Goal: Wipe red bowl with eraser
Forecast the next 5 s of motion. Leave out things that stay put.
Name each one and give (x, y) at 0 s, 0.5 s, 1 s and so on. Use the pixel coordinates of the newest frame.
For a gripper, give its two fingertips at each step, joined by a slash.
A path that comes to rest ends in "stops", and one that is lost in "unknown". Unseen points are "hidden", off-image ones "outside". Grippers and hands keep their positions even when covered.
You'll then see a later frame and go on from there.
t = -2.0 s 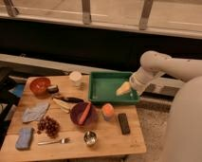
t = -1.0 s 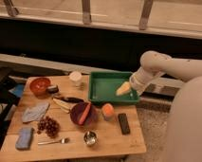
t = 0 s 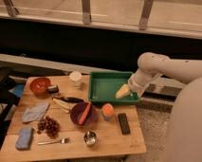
black eraser: (124, 124) (124, 124) (124, 124) (124, 124) (124, 124) (124, 124) (124, 124) (124, 124) (130, 119) (140, 112) (150, 104)
robot's right gripper: (120, 97)/(139, 95) (125, 105)/(145, 104) (128, 112)/(148, 112) (128, 112)/(148, 112) (124, 118)/(144, 118) (117, 124)/(137, 123) (113, 127)/(133, 125) (118, 126)/(130, 126) (124, 125)/(125, 125) (131, 121)/(132, 121) (151, 107)/(152, 108)

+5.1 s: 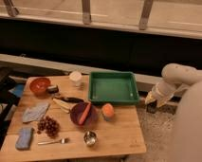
black eraser: (152, 103) (141, 92) (131, 85) (121, 81) (111, 77) (101, 75) (93, 74) (84, 73) (64, 69) (54, 68) (50, 68)
robot's right gripper: (153, 104)/(154, 104) (144, 91)/(146, 91) (136, 87)/(138, 87) (136, 86)/(137, 86) (121, 79)/(122, 79) (98, 76)/(99, 76) (97, 77)/(98, 76) (90, 75)/(91, 74) (68, 69)/(69, 69) (55, 69)/(57, 68) (53, 70)/(54, 70)

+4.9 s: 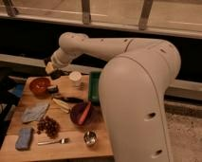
black eraser: (52, 68) (41, 67) (32, 67) (32, 69) (33, 74) (36, 77) (42, 78) (41, 78) (42, 77) (43, 77) (41, 79)
robot's right gripper: (55, 70)/(56, 69) (42, 69)/(43, 68) (34, 68)/(35, 68) (35, 69)/(36, 68) (36, 75)/(37, 75) (37, 77)/(38, 77) (44, 79)/(44, 78) (43, 79)/(44, 79) (44, 77)/(45, 77) (45, 77)/(46, 77) (43, 78)/(44, 78)

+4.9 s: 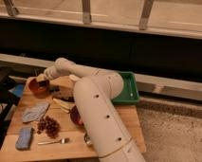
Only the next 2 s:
black eraser: (41, 78) (41, 80) (45, 78) (41, 78) (39, 81)
black-handled utensil: (65, 95) (68, 92) stops

